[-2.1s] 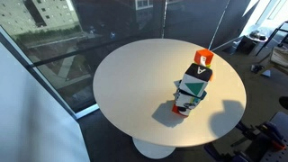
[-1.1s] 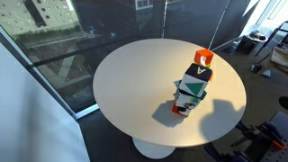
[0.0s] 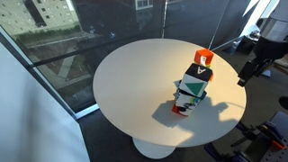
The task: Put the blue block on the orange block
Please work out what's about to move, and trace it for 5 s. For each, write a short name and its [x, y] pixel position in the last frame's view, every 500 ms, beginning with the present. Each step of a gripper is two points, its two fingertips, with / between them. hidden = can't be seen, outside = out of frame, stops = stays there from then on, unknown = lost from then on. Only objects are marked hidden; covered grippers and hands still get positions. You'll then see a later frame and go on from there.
gripper: [256, 76]/[241, 85] [245, 77]/[230, 85] [242, 76]/[227, 82] [239, 79]/[224, 85] [225, 85]/[210, 91] [215, 89]/[200, 94] [210, 90]/[195, 94] stops

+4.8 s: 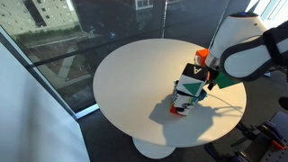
blue block: [199, 94] [200, 93] [202, 93] [205, 92] [209, 90] [213, 84] [216, 74] [217, 61] [218, 50] [213, 44] [208, 43]
gripper: [209, 89]/[194, 93] [209, 90]/[195, 94] [208, 91]/[197, 94] [209, 91]/[200, 94] [214, 88]/[205, 91] [218, 82]/[209, 84] [221, 71]/[211, 74] [225, 60]/[214, 62] [226, 48]/[215, 50] [222, 41]/[211, 43] [215, 41]/[204, 42]

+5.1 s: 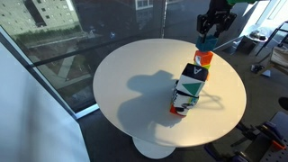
gripper: [214, 41]/[203, 42] [215, 42]/[203, 44] [215, 43]/[204, 45] [215, 44]/[204, 46] [217, 43]/[204, 46] [222, 41]/[203, 45] [232, 39]/[213, 44] [246, 43]/[226, 49] [260, 49]/[239, 55] [264, 51]/[244, 57] [260, 52]/[242, 57]

